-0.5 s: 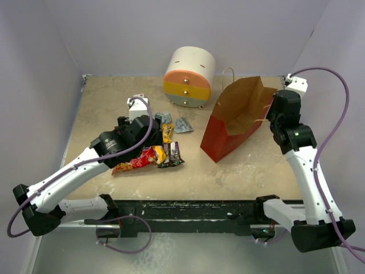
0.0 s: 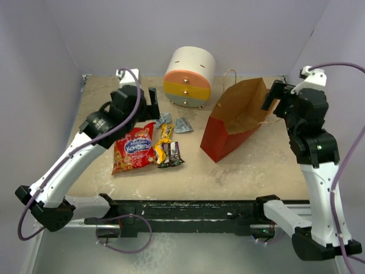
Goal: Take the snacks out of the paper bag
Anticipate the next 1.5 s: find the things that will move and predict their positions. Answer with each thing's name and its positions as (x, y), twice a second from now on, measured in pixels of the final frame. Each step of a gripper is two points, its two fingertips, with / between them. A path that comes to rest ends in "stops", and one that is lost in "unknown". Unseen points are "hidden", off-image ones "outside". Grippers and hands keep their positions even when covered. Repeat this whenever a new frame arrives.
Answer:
robot's left gripper: (133, 108)/(157, 107) (101, 68)/(128, 65) (31, 60)/(58, 53) (40, 66)/(68, 57)
robot's right gripper: (269, 94)/(294, 100) (290, 73)/(321, 75) (298, 62)/(331, 62) (286, 58)/(317, 61)

